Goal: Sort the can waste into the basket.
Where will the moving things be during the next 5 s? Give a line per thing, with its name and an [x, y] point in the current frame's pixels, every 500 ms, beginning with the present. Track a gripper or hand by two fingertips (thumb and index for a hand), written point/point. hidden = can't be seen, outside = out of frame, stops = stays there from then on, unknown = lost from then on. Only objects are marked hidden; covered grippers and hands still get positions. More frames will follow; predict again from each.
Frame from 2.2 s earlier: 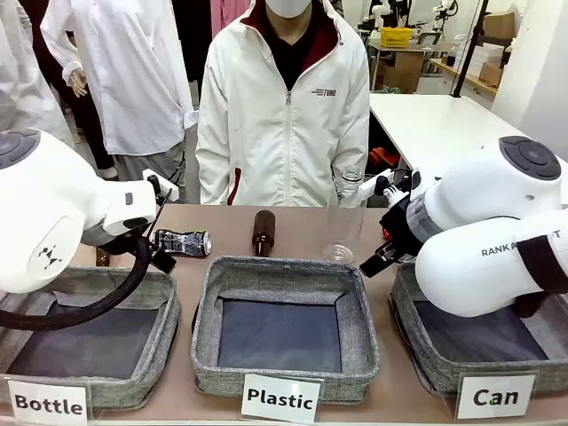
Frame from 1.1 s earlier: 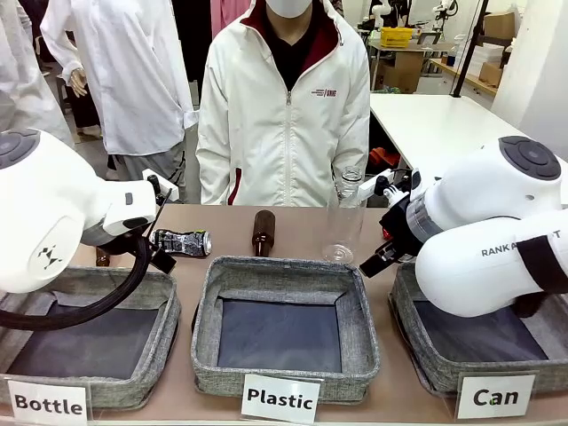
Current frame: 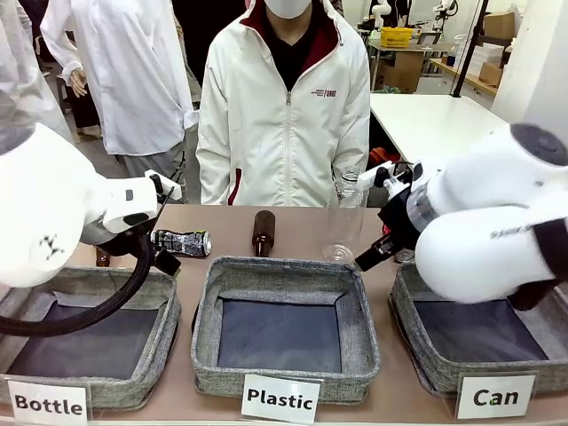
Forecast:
brown glass bottle: [104, 235] [104, 235] [104, 235] [104, 235] [104, 235] [104, 235] [104, 235] [114, 232] [101, 218] [115, 310] [110, 319]
hand on the left: outside outside outside outside [221, 201]/[214, 211] [200, 180]/[190, 195] [123, 226]/[96, 236] [128, 229]/[101, 241] [116, 213]/[88, 228] [128, 296]/[98, 321] [166, 259]/[144, 277]
robot's left gripper: [177, 275]/[146, 256] [117, 251]/[109, 246] outside outside outside outside outside outside outside outside outside
robot's right gripper: [388, 244]/[357, 264] [415, 230]/[395, 231] [537, 220]/[543, 197] outside outside outside [523, 214]/[484, 201] [505, 218]/[457, 217] [478, 216]/[428, 210] [444, 215]/[400, 208] [430, 230]/[391, 225]

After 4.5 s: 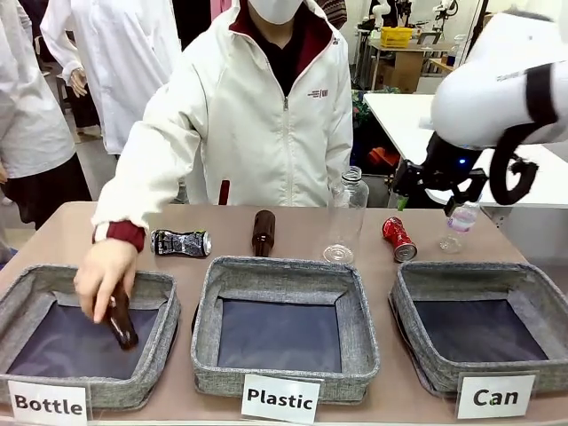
brown glass bottle: [115, 310] [110, 319] [106, 329] [106, 333] [110, 330] stops
crushed red can: [399, 240] [399, 240] [399, 240] [399, 240] [400, 240] [401, 240] [403, 226] [441, 232] [488, 244] [536, 255] [544, 262]
small water bottle with blue cap: [460, 222] [460, 222] [460, 222] [460, 222] [460, 222] [460, 222] [460, 222] [459, 222] [459, 222] [459, 222] [440, 191]
hand on the left: [128, 296]/[98, 321] [166, 259]/[144, 277] [204, 221]/[191, 233] [227, 199]/[219, 206] outside outside outside outside outside outside [234, 204]/[227, 211]
hand on the right: outside outside outside outside outside outside outside outside outside [445, 221]/[484, 203] [427, 195]/[457, 185]
robot's right gripper: [444, 215]/[400, 208] [430, 230]/[391, 225] [419, 239]/[382, 235] [416, 242]/[379, 239] [403, 247]/[393, 246] [399, 248]/[398, 248] [405, 237]/[395, 236] [441, 191]/[428, 191] [488, 233]/[479, 237] [554, 264]/[560, 275] [550, 254]/outside

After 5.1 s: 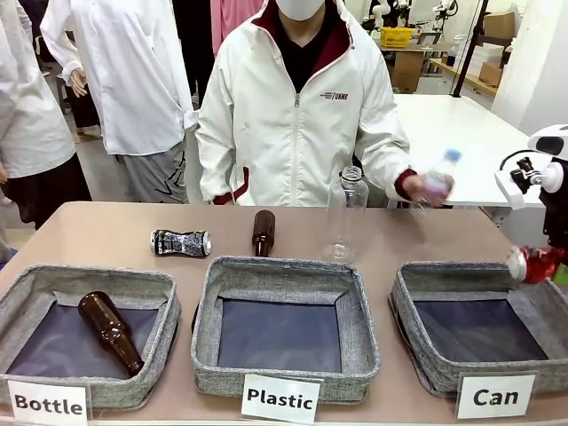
brown glass bottle: [264, 234] [264, 234] [264, 234] [264, 234] [264, 234] [264, 234] [264, 234] [264, 234] [263, 231] [261, 225] [260, 220]
crushed red can: [543, 264] [488, 309] [495, 316] [509, 332] stops
small water bottle with blue cap: [436, 184] [325, 154] [303, 165] [287, 256] [275, 319] [269, 322] [267, 329] [261, 343] [259, 346] [261, 342] [263, 338]
hand on the left: [234, 204]/[227, 211] [290, 158]/[288, 176] [286, 159]/[288, 182] [282, 237]/[277, 260] [272, 282]/[264, 304] [254, 214]/[248, 227] [248, 172]/[243, 178] [251, 174]/[245, 179] [255, 182]/[249, 191] [262, 193]/[254, 209] [268, 205]/[259, 226]
hand on the right: [422, 188]/[451, 180] [325, 151]/[319, 161] [314, 167]/[308, 178] [316, 178]/[313, 188] [315, 181]/[314, 189] [298, 183]/[296, 191] [278, 185]/[273, 192] [270, 185]/[265, 192] [277, 185]/[272, 192] [287, 185]/[283, 192] [298, 184]/[294, 191]
robot's left gripper: outside outside outside outside outside outside outside outside [115, 185]/[89, 182] [127, 188]/[99, 181] [179, 201]/[155, 193]
robot's right gripper: [548, 252]/outside [546, 257]/[566, 289] [539, 260]/[558, 280] outside [555, 205]/outside [557, 217]/outside stops

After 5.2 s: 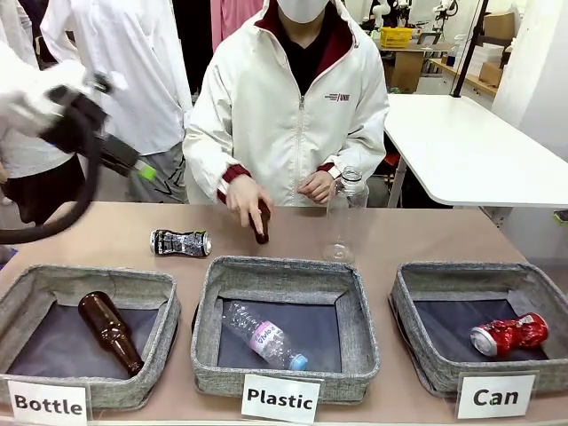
brown glass bottle: [259, 217] [185, 261] [110, 304] [65, 331] stops
hand on the left: [271, 209]/[261, 233] [200, 253]/[181, 277] [129, 298]/[101, 321] [119, 290]/[92, 310] [203, 206]/[190, 217] [245, 173]/[239, 181] [259, 175]/[255, 182] [266, 178]/[263, 184] [279, 176]/[276, 183] [284, 176]/[281, 182] [286, 178]/[283, 183]
hand on the right: [302, 184]/[298, 191] [302, 187]/[299, 194] [302, 191]/[300, 196] [299, 191]/[297, 197] [291, 188]/[288, 195] [285, 187]/[282, 194] [280, 186]/[276, 193] [285, 185]/[282, 193] [314, 194]/[326, 196] [323, 213]/[360, 223] [324, 213]/[363, 227]
robot's left gripper: [153, 178]/[134, 174] outside outside outside outside [6, 173]/outside [118, 196]/[87, 187] [159, 213]/[132, 199] [160, 219]/[136, 203] [163, 219]/[167, 194] [168, 225]/[178, 199]

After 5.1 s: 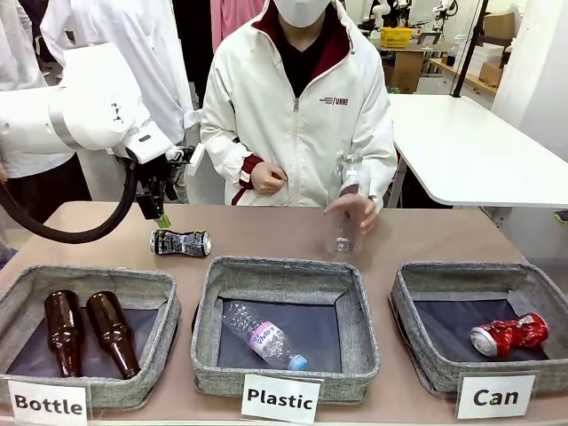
crushed black can: [180, 243] [180, 243] [180, 243] [181, 242] [177, 234] [148, 202] [80, 186] [37, 229] [54, 248] [211, 250] [400, 257]
large clear plastic bottle: [347, 207] [324, 222] [287, 296] [284, 304] [280, 318] stops
small water bottle with blue cap: [264, 336] [264, 336] [263, 338] [263, 349] [265, 355] [266, 351] stops
hand on the left: [287, 178]/[283, 184] [283, 181]/[279, 186] [281, 182]/[277, 187] [285, 181]/[283, 186] [282, 176]/[280, 182] [270, 170]/[269, 177] [260, 171]/[258, 177] [264, 172]/[263, 179] [280, 174]/[279, 181] [289, 176]/[287, 182] [291, 178]/[289, 184]
hand on the right: [324, 212]/[362, 226] [313, 229]/[340, 243] [305, 263]/[309, 281] [328, 191]/[328, 202] [326, 193]/[328, 200] outside outside outside outside outside outside
robot's left gripper: [167, 228]/[178, 203] [171, 249]/[180, 228] [178, 256]/[186, 237] [181, 253]/[185, 240] [180, 249]/[182, 241] [159, 217]/[160, 210] [70, 183]/[81, 174] [42, 268]/[58, 251] [40, 266]/[57, 248] [201, 267]/[213, 248] [404, 274]/[415, 252]
robot's right gripper: [560, 219]/outside [560, 219]/outside [560, 219]/outside [560, 219]/outside [560, 219]/outside [560, 219]/outside [560, 219]/outside [560, 219]/outside [560, 219]/outside outside outside

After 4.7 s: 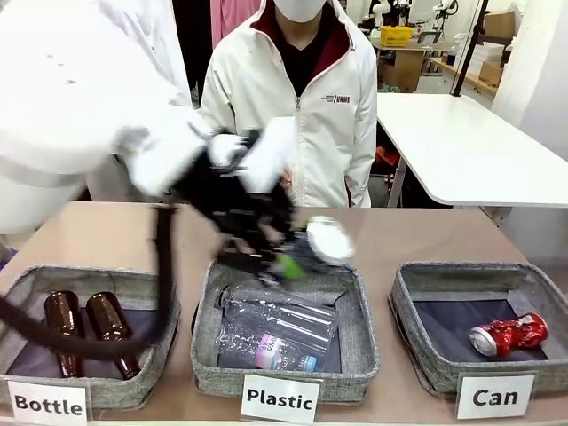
crushed black can: [304, 252] [465, 261] [492, 273] [501, 299] [497, 338] [497, 347] stops
crushed red can: [509, 335] [509, 335] [509, 335] [510, 336] [499, 318] [495, 313] stops
robot's left gripper: [294, 272]/[305, 250] [452, 280]/[466, 261] [497, 297]/[508, 282] [506, 298]/[528, 263] [500, 291]/[522, 258] [473, 258]/[482, 229] [359, 198]/[358, 182] [200, 183]/[198, 178] [82, 196]/[87, 202] [78, 202]/[85, 207] [78, 201]/[85, 206]
robot's right gripper: outside outside outside outside outside outside outside [485, 215]/[478, 170] [465, 224]/[457, 179] stops

